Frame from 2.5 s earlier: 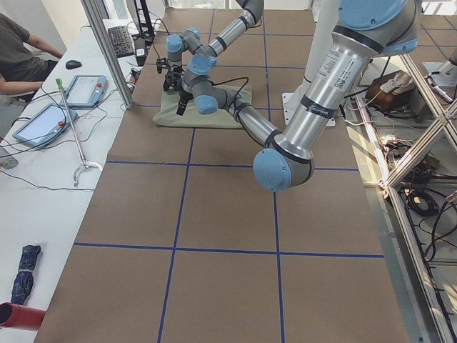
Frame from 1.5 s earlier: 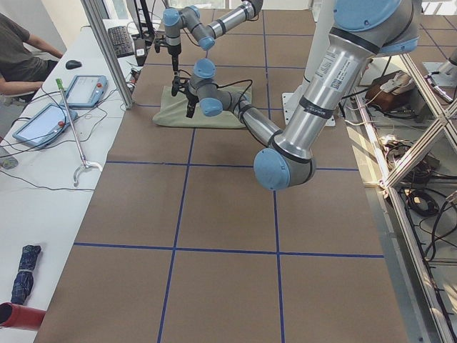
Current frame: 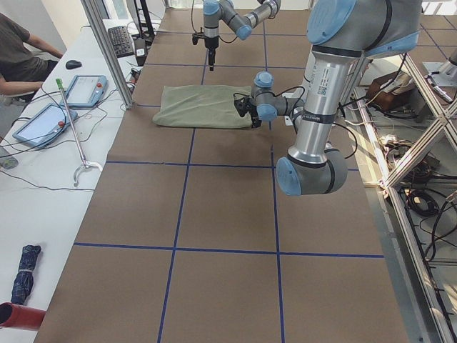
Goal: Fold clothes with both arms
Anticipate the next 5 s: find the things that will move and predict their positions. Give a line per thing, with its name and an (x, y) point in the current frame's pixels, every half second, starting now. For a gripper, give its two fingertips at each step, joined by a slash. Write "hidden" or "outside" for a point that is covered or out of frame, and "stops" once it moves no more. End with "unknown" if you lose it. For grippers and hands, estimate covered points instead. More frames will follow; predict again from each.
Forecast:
robot's left gripper: (252, 128)/(245, 114) (250, 129)/(243, 117) (247, 125)/(244, 119) (247, 121)/(246, 119) (249, 118)/(248, 117) (254, 117)/(254, 117) stops
robot's right gripper: (212, 72)/(213, 64) (213, 72)/(214, 65) (213, 72)/(214, 65) (213, 72)/(214, 65) (218, 75)/(221, 68) (235, 85)/(240, 78) (241, 90)/(249, 83) (248, 95)/(256, 87) stops

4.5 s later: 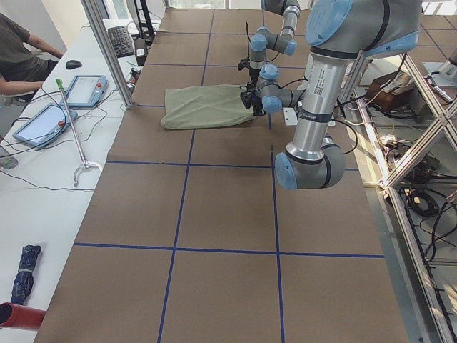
olive green shirt: (209, 107) (209, 107) (209, 107) (209, 106) (220, 105) (230, 104) (233, 104) (227, 106) (222, 108) (219, 108) (217, 108)
robot's left gripper: (255, 116)/(254, 115) (255, 116)/(254, 115) (255, 116)/(254, 115) (255, 115)/(254, 115) (258, 115)/(258, 114) (278, 106)/(278, 105) (280, 103)/(280, 102) (255, 99)/(255, 98) (232, 103)/(232, 102) (219, 105)/(219, 104) (194, 114)/(191, 107)
robot's right gripper: (251, 96)/(257, 89) (251, 96)/(256, 91) (251, 95)/(254, 92) (250, 93)/(250, 93) (251, 89)/(252, 89) (269, 81)/(269, 81) (273, 75)/(273, 75) (249, 74)/(249, 74) (225, 77)/(226, 77) (211, 83)/(212, 83) (196, 85)/(202, 83)

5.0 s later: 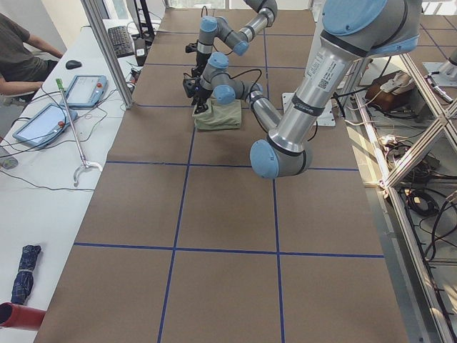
robot's left gripper: (196, 114)/(193, 106) (185, 120)/(182, 105) (163, 132)/(167, 117) (141, 168)/(153, 152) (143, 212)/(161, 195) (156, 229)/(173, 212) (173, 246)/(186, 223) (184, 245)/(196, 223) (184, 242)/(197, 219) (186, 240)/(198, 218) (190, 238)/(198, 214)
robot's right gripper: (197, 85)/(202, 83) (188, 82)/(199, 78) (180, 56)/(189, 51) (187, 22)/(191, 16) (208, 4)/outside (213, 4)/outside (221, 6)/(220, 0) (226, 5)/outside (231, 5)/(232, 1) stops

